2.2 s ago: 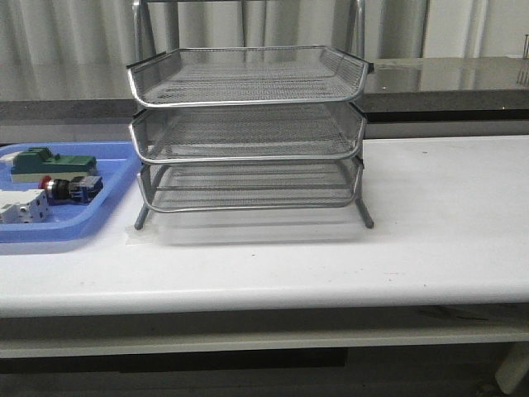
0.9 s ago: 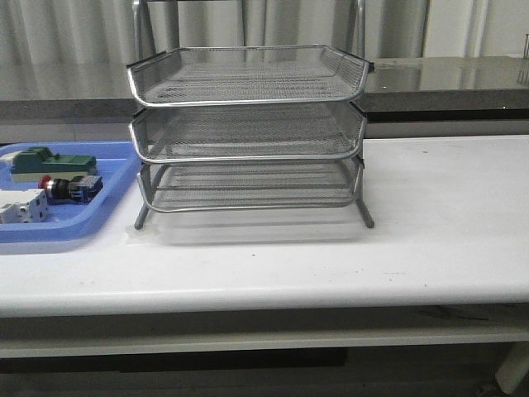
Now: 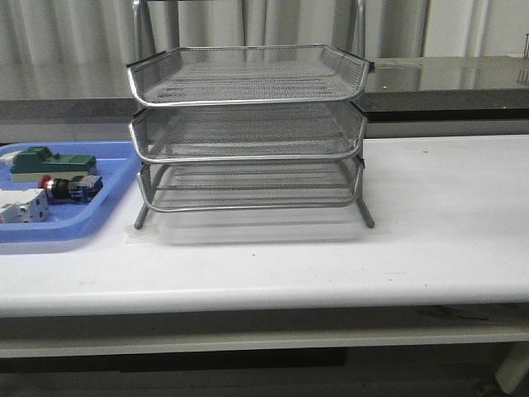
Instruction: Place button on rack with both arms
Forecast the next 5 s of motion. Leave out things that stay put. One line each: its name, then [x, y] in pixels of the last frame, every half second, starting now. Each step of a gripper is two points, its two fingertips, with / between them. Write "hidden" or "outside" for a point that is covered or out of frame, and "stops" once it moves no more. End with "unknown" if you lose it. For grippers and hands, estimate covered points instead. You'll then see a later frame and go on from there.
silver mesh rack tray: [248, 132] [248, 132] [248, 132] [248, 132] [248, 133] [246, 139] [246, 161] [244, 167] stops
robot's right gripper: outside [459, 84]/[495, 118] [395, 107]/[422, 137] [335, 124]/[358, 150] [333, 143]/[342, 153] [336, 162]/[345, 172] [373, 193]/[384, 206] [380, 203]/[404, 225] [385, 147]/[428, 179] [514, 138]/outside outside

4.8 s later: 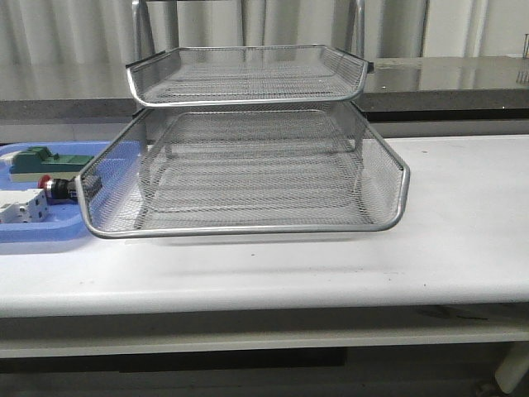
robot's left gripper: outside outside outside outside outside outside outside outside outside outside [12, 110]/[37, 133]

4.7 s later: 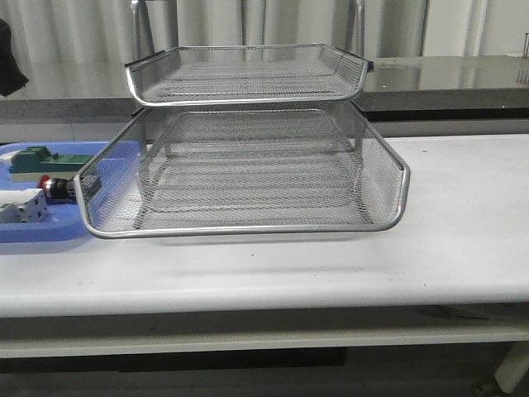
red push button switch: [71, 189] [71, 189] [71, 189] [71, 189] [69, 189] [69, 189] [64, 167] [52, 118] [20, 50] [27, 7] [117, 31]
robot's left gripper: outside/[7, 99] [43, 128]/[64, 152] [65, 162]/[81, 187] [67, 177]/[82, 203] [71, 187]/[85, 214] [78, 194]/[86, 207] [77, 180]/[84, 190] [55, 119]/[64, 127] [20, 47]/[33, 53] outside [152, 7]/[163, 10]

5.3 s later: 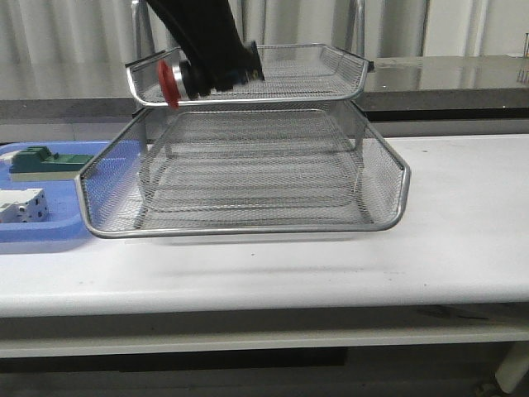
red push button switch: [210, 75] [220, 116] [230, 156] [233, 170] stops
robot's left gripper: [220, 80]/[231, 85] [243, 159]/[254, 168] [240, 155]/[260, 171] [236, 125]/[260, 137] outside outside outside outside outside outside outside

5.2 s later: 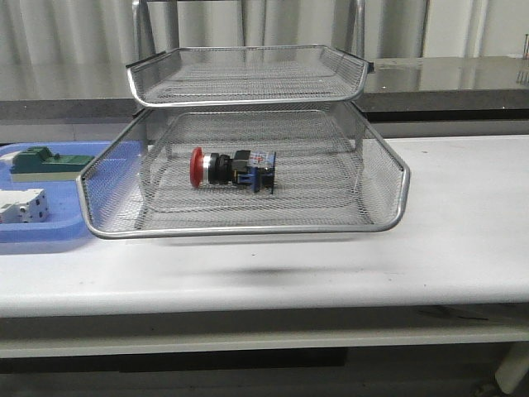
red push button switch: [233, 170] [233, 170] [233, 170] [233, 170] [239, 143] [241, 128] stops
silver mesh rack tray: [244, 169] [244, 169] [244, 169] [244, 169] [247, 147] [248, 135] stops
robot's right gripper: outside outside [372, 294]/[372, 294] [298, 280]/[298, 280] [306, 207]/[306, 207] [323, 190]/[323, 190] [321, 180]/[321, 180] [377, 113]/[377, 113] outside outside outside

